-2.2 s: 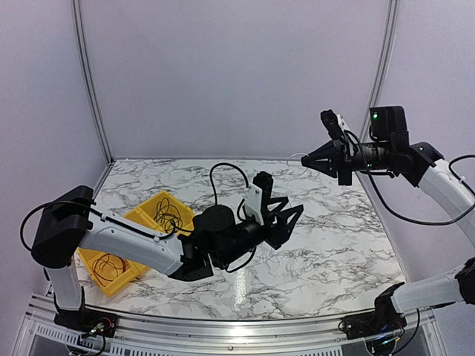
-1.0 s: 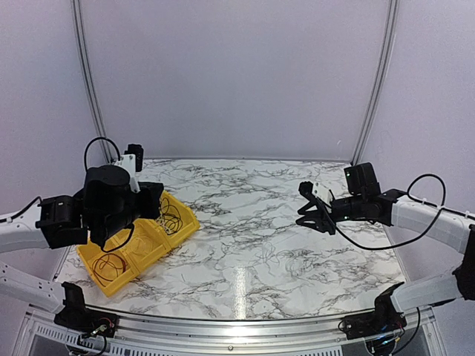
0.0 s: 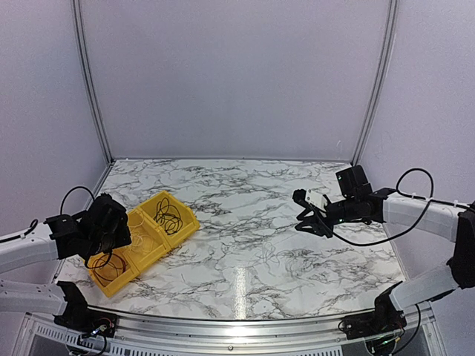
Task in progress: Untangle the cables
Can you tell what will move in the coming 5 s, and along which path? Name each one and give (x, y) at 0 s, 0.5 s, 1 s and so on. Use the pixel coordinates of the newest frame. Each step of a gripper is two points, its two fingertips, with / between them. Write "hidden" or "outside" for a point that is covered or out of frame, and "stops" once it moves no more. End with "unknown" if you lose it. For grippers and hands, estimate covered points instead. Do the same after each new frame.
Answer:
robot's left gripper: (123, 232)/(123, 232) (125, 239)/(126, 239) (122, 230)/(137, 226) (139, 202)/(154, 201) (231, 233)/(246, 236) (245, 250)/(256, 254) (258, 254)/(268, 259) (263, 249)/(264, 249) (261, 245)/(261, 245) (260, 246)/(260, 246) (247, 244)/(247, 244)
robot's right gripper: (296, 228)/(298, 219) (296, 231)/(297, 222) (296, 231)/(298, 222) (293, 235)/(294, 226) (291, 246)/(292, 236) (292, 246)/(292, 237) (292, 247)/(292, 238) (297, 244)/(298, 233) (302, 272)/(299, 259) (297, 273)/(295, 261) (297, 265)/(297, 265)

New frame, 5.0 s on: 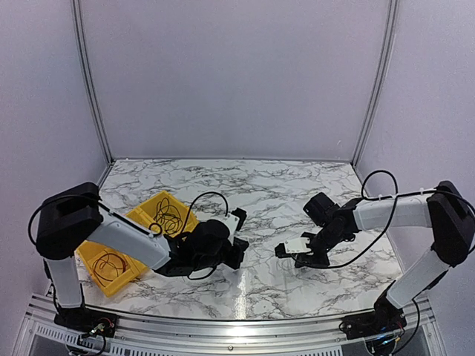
thin white cable: (270, 257) (263, 226) (240, 212) (225, 210) (202, 213) (191, 219) (210, 227) (214, 228) (190, 211) (159, 208) (138, 222)
robot's left gripper: (247, 244)/(247, 244) (186, 201)/(186, 201) (128, 194)/(129, 194) (112, 191)/(112, 191) (112, 185)/(112, 185) (115, 210)/(134, 213) (160, 220)/(179, 233) (204, 205)/(215, 211) (193, 171)/(194, 171) (129, 145)/(129, 145) (121, 181)/(121, 181)
robot's right gripper: (297, 265)/(297, 265) (331, 231)/(331, 231) (335, 222)/(335, 222) (336, 219)/(336, 219) (272, 211)/(272, 211) (200, 201)/(200, 201) (214, 205)/(214, 205) (227, 214)/(227, 214) (276, 239)/(276, 224) (285, 243)/(287, 230) (286, 241)/(288, 228)

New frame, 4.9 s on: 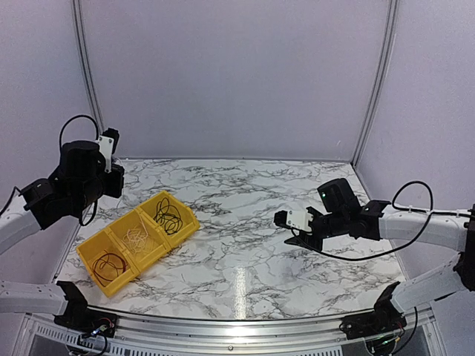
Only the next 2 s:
thin white cable: (137, 219) (139, 231) (141, 236) (145, 235) (148, 236)
robot's left gripper: (118, 168)/(119, 168) (125, 204)/(125, 204) (127, 226)/(135, 226) (118, 214)/(133, 213) (111, 173)/(139, 174)
robot's right gripper: (286, 241)/(288, 228) (286, 242)/(288, 229) (286, 243)/(288, 229) (288, 240)/(291, 224) (320, 176)/(342, 159)

